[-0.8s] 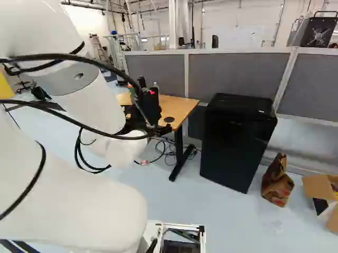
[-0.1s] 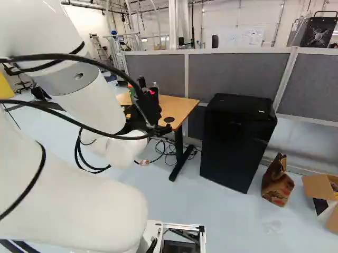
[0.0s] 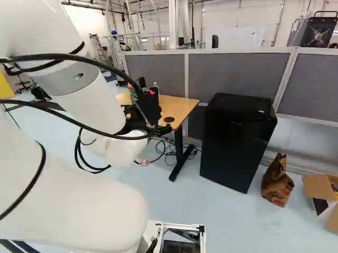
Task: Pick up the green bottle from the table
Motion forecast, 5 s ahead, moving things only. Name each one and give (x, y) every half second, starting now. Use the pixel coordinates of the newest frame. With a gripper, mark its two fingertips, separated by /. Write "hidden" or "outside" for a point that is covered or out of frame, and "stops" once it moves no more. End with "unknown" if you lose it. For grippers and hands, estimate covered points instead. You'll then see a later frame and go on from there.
green bottle with orange cap: (133, 94) (133, 94) (143, 95) (149, 98) (152, 104) (155, 110) (156, 113) stops
black robot gripper: (170, 127)/(147, 119) (170, 127)/(147, 119) (170, 127)/(147, 119) (170, 127)/(147, 119) (170, 127)/(147, 119) (169, 126)/(147, 118) (167, 122)/(147, 114) (166, 118)/(147, 111) (166, 115)/(148, 108) (166, 112)/(149, 106) (166, 110)/(150, 105)

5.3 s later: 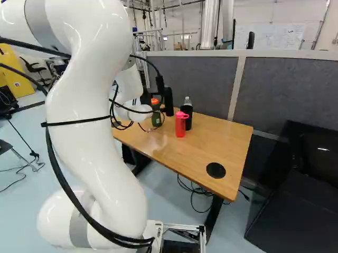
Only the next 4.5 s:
green bottle with orange cap: (156, 113) (156, 113) (155, 110) (151, 106) (149, 105) (148, 106) (149, 109) (151, 114) (153, 120) (155, 126)
black robot gripper: (166, 110)/(150, 104) (162, 109)/(151, 105) (160, 106)/(151, 103) (157, 103)/(147, 100) (155, 101)/(144, 98) (154, 102)/(143, 99) (156, 106)/(145, 102) (159, 112)/(146, 108) (161, 118)/(148, 114) (163, 124)/(149, 120)

